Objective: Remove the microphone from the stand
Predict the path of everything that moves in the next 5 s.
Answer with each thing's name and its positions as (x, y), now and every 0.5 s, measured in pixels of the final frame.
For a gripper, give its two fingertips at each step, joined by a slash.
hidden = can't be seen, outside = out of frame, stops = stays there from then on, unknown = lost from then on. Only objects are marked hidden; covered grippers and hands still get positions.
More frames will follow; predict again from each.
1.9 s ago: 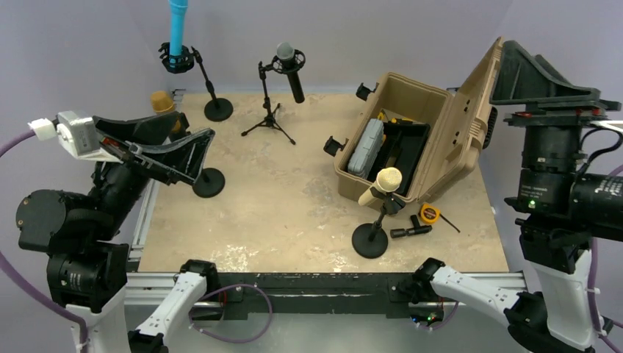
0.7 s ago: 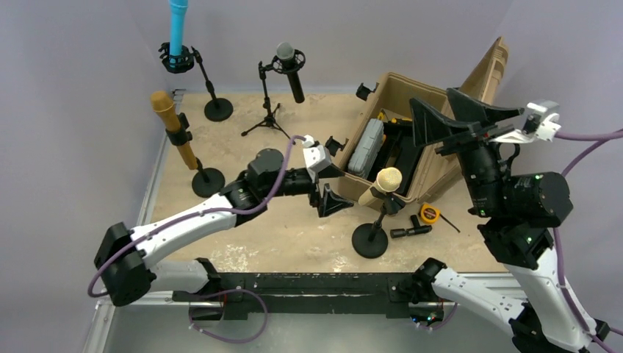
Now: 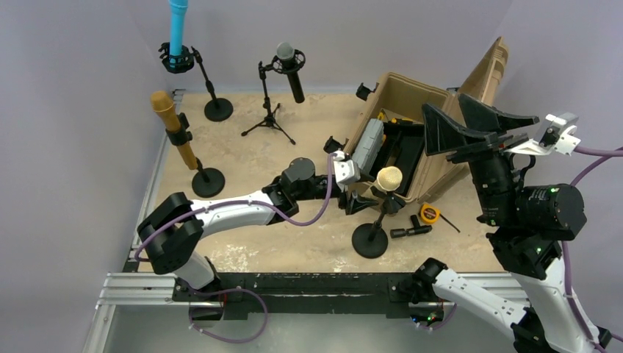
cream microphone: (380, 187) (353, 178) (301, 165) (282, 163) (286, 168) (287, 169) (289, 170) (288, 171) (270, 173) (256, 175) (250, 177)
black round-base microphone stand: (376, 226) (357, 216) (320, 205) (304, 202) (305, 204) (305, 205) (305, 205) (304, 205) (286, 206) (271, 208) (271, 208)
robot's left gripper: (375, 180)/(379, 202) (352, 179)/(357, 190) (288, 167)/(298, 173) (273, 171)/(283, 176) (272, 171)/(294, 181) (258, 161)/(287, 180) (293, 151)/(319, 173) (294, 152)/(309, 165) (273, 153)/(288, 166) (258, 155)/(274, 166) (253, 157)/(270, 167)
robot's right gripper: (422, 100)/(457, 92) (410, 103)/(445, 94) (365, 97)/(400, 87) (312, 131)/(339, 105) (303, 154)/(324, 122) (310, 159)/(332, 131) (312, 159)/(335, 134) (314, 159)/(337, 134) (296, 179)/(312, 151) (275, 196)/(285, 163) (268, 201)/(275, 170)

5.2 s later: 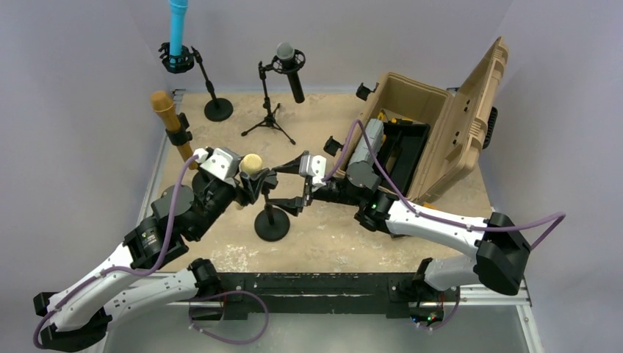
cream microphone: (247, 177) (244, 177) (238, 177) (225, 184) (209, 203) (235, 213) (239, 217) (233, 217) (228, 217) stops
black round-base microphone stand: (271, 208) (271, 208) (272, 208) (274, 207) (283, 206) (306, 209) (301, 208) (300, 210) (299, 211) stops
robot's left gripper: (252, 157)/(269, 167) (254, 158)/(270, 167) (252, 157)/(268, 166) (218, 156)/(237, 165) (205, 172)/(223, 172) (232, 185)/(247, 182) (233, 190)/(248, 188) (230, 189)/(254, 184) (247, 179)/(271, 174) (242, 166)/(265, 175) (278, 179)/(293, 185)
robot's right gripper: (266, 200)/(271, 172) (266, 183)/(267, 177) (264, 183)/(267, 174) (267, 182)/(271, 171) (283, 182)/(288, 171) (291, 183)/(296, 172) (292, 185)/(297, 174) (293, 185)/(298, 174) (293, 186)/(298, 175) (290, 188)/(295, 177) (290, 195)/(305, 162)

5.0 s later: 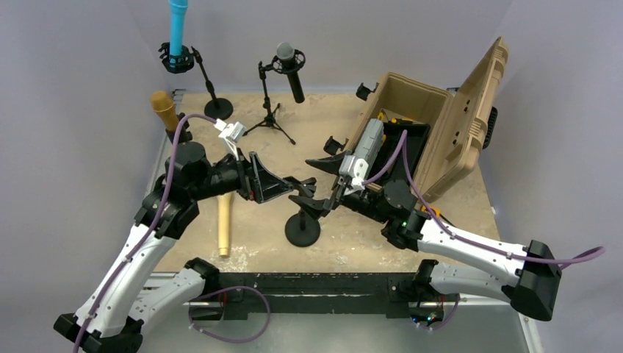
black round-base microphone stand: (302, 215) (302, 215) (303, 216) (305, 217) (307, 214) (310, 208) (317, 205) (330, 208) stops
robot's left gripper: (277, 179)/(292, 185) (289, 183)/(297, 184) (293, 183)/(297, 185) (301, 199)/(307, 201) (308, 191)/(314, 193) (318, 174)/(324, 174) (330, 171)/(335, 170) (336, 178)/(341, 177) (299, 181)/(316, 183) (207, 162)/(241, 169) (150, 137)/(194, 131)
robot's right gripper: (289, 195)/(305, 162) (301, 191)/(317, 155) (298, 190)/(315, 155) (293, 190)/(310, 157) (298, 189)/(315, 155) (304, 189)/(322, 154) (304, 188)/(322, 154) (302, 189)/(320, 154) (304, 188)/(321, 154) (298, 188)/(316, 154) (295, 188)/(312, 156)

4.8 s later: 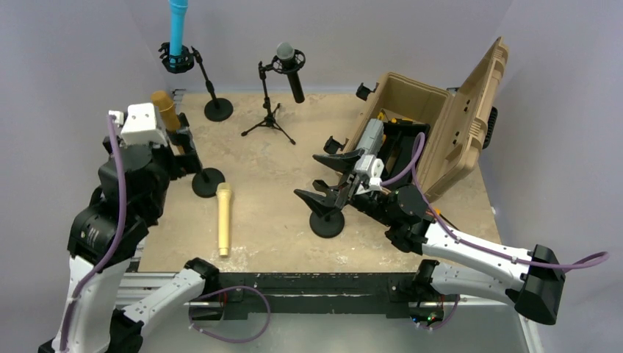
robot's left gripper: (149, 147)/(194, 143) (146, 132)/(186, 121) (153, 129)/(186, 118) (164, 128)/(180, 123) (165, 128)/(182, 125) (171, 132)/(188, 130) (156, 133)/(189, 128) (161, 152)/(193, 142) (148, 141)/(182, 122) (146, 130)/(179, 108) (156, 111)/(177, 103)
robot's right gripper: (295, 188)/(312, 156) (296, 187)/(314, 155) (294, 188)/(311, 155) (291, 188)/(308, 156) (289, 186)/(305, 155) (247, 170)/(262, 138) (235, 171)/(248, 140) (251, 176)/(264, 142) (256, 180)/(269, 145) stops

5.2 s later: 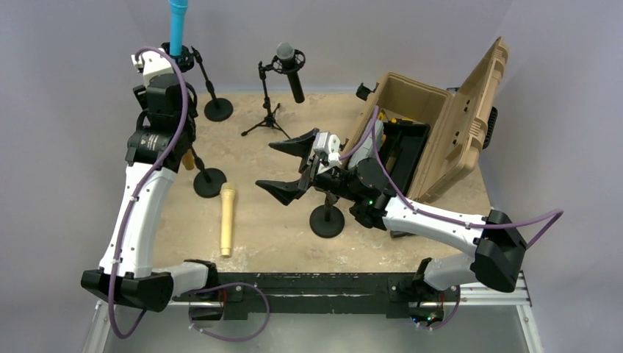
gold microphone: (176, 128) (183, 121) (182, 111) (241, 132) (265, 146) (270, 153) (271, 155) (270, 155) (269, 156) (267, 156) (265, 144)
black round-base microphone stand: (201, 165) (203, 159) (202, 150) (267, 174) (285, 190) (285, 193) (285, 194) (285, 194) (286, 192) (287, 191) (287, 183)
robot's left gripper: (159, 108)/(178, 101) (174, 100)/(195, 100) (175, 83)/(197, 85) (238, 101)/(252, 110) (273, 125)/(282, 138) (278, 134)/(285, 150) (279, 136)/(285, 151) (279, 136)/(285, 152) (277, 137)/(284, 154) (266, 137)/(276, 150) (263, 125)/(275, 136)
robot's right gripper: (256, 180)/(269, 145) (255, 182)/(267, 147) (252, 182)/(265, 148) (267, 156)/(289, 129) (280, 161)/(300, 133) (290, 174)/(305, 144) (281, 180)/(292, 151) (283, 170)/(286, 163) (283, 171)/(287, 158) (283, 172)/(289, 156) (281, 165)/(288, 149)

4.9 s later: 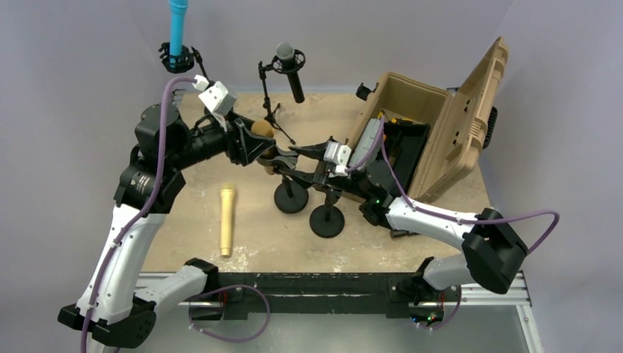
gold microphone: (266, 144) (263, 139) (258, 138) (264, 140) (273, 139) (274, 139) (269, 138) (261, 138) (258, 139) stops
black round-base microphone stand: (287, 183) (283, 181) (262, 179) (263, 182) (265, 181) (265, 181) (265, 182) stops
robot's left gripper: (263, 126)/(274, 138) (260, 121)/(273, 130) (257, 122)/(273, 132) (259, 124)/(277, 135) (255, 122)/(287, 143) (283, 119)/(306, 143) (281, 118)/(296, 130) (272, 118)/(287, 129) (271, 118)/(285, 129) (270, 119)/(285, 130) (267, 111)/(281, 125)
robot's right gripper: (281, 165)/(288, 149) (277, 163)/(284, 148) (267, 162)/(274, 147) (269, 165)/(276, 151) (272, 162)/(281, 149) (271, 161)/(279, 148) (272, 165)/(282, 148) (273, 175)/(285, 148) (266, 175)/(275, 149) (265, 166)/(267, 160) (262, 167)/(266, 155)

